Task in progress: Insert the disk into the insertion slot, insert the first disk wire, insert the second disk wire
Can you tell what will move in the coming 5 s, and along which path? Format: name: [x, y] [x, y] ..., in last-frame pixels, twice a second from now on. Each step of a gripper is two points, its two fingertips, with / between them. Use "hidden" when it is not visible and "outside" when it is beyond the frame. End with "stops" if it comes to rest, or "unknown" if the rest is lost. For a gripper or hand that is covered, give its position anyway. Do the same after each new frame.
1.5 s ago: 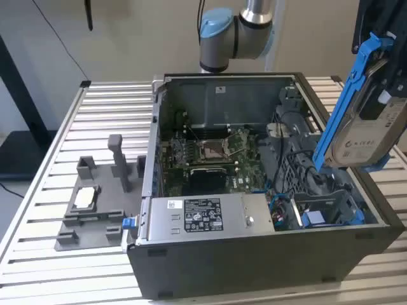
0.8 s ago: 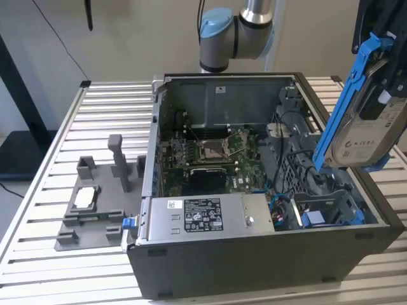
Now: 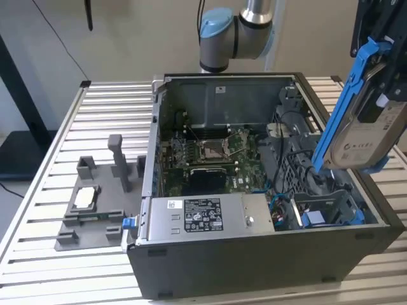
hard disk in blue caddy: [371, 114] [369, 118] [367, 122] [365, 127] [363, 131] [361, 135] [360, 140] [358, 143] [357, 146] [356, 150] [354, 153]
black two-finger gripper: [366, 121]/[362, 113] [364, 125]/[360, 117] [362, 129]/[359, 121] [361, 133]/[357, 125] [359, 138]/[355, 129] [358, 141]/[354, 133] [356, 145]/[352, 137] [354, 149]/[350, 141] [353, 152]/[349, 144] [351, 156]/[347, 147] [350, 159]/[346, 151]

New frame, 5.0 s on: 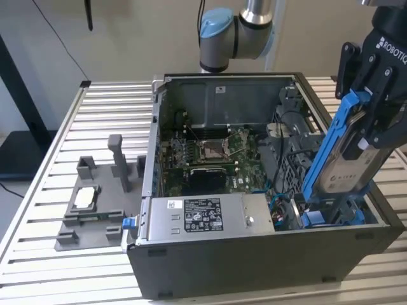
hard disk in blue caddy: [354, 153] [353, 156] [351, 159] [350, 162] [348, 164] [347, 167] [345, 168] [343, 169] [342, 173] [340, 177] [338, 182]
black two-finger gripper: [350, 159]/[346, 151] [348, 162]/[344, 154] [347, 165]/[343, 157] [345, 168]/[341, 160] [344, 171]/[340, 163] [342, 174]/[338, 165] [340, 175]/[336, 167] [337, 176]/[334, 168] [335, 179]/[332, 170] [333, 183]/[330, 174] [331, 186]/[328, 178]

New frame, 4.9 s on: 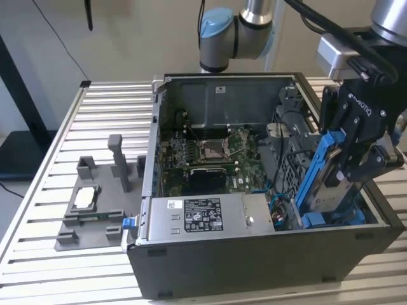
hard disk in blue caddy: [338, 181] [337, 183] [336, 185] [335, 187] stops
black two-finger gripper: [331, 186]/[328, 178] [331, 187]/[328, 179] [331, 189]/[328, 180] [330, 190]/[327, 182] [330, 191]/[327, 183] [333, 194]/[324, 177] [332, 194]/[324, 178] [331, 192]/[325, 180] [330, 190]/[326, 182] stops

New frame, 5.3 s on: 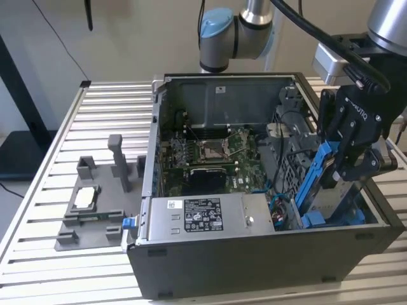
hard disk in blue caddy: [332, 188] [328, 198] [325, 209] [321, 219] [319, 225] stops
black two-finger gripper: [328, 188]/[324, 180] [328, 188]/[323, 177] [329, 188]/[322, 174] [329, 189]/[320, 171] [330, 188]/[320, 168] [331, 185]/[320, 165] [331, 182]/[321, 163] [332, 178]/[321, 160] [329, 172]/[319, 158] [327, 167]/[316, 157] [325, 163]/[315, 155]

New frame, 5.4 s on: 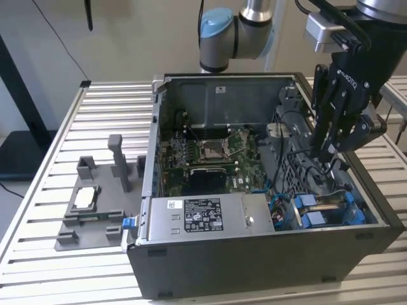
black two-finger gripper: [324, 162]/[314, 153] [323, 161]/[313, 149] [322, 160]/[312, 145] [320, 158]/[311, 143] [320, 160]/[311, 144] [321, 160]/[312, 145] [321, 161]/[312, 146] [320, 161]/[312, 148] [316, 160]/[313, 154] stops

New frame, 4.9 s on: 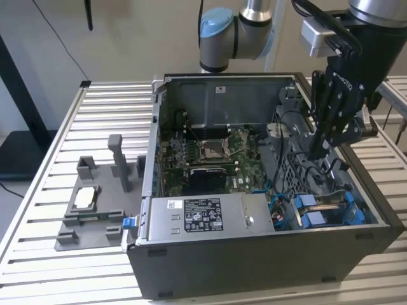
black disk wire: [303, 152] [305, 156] [307, 159] [310, 161] [313, 162] [315, 163] [316, 164] [317, 165] [317, 166] stops
black two-finger gripper: [315, 159]/[314, 156] [319, 164]/[317, 161] [322, 170]/[320, 167] [326, 174]/[324, 170] [329, 177]/[328, 173] [332, 179]/[330, 175] [335, 181]/[333, 177] [335, 184]/[333, 180] [336, 186]/[334, 183] [335, 188]/[333, 185] [335, 190]/[333, 186]

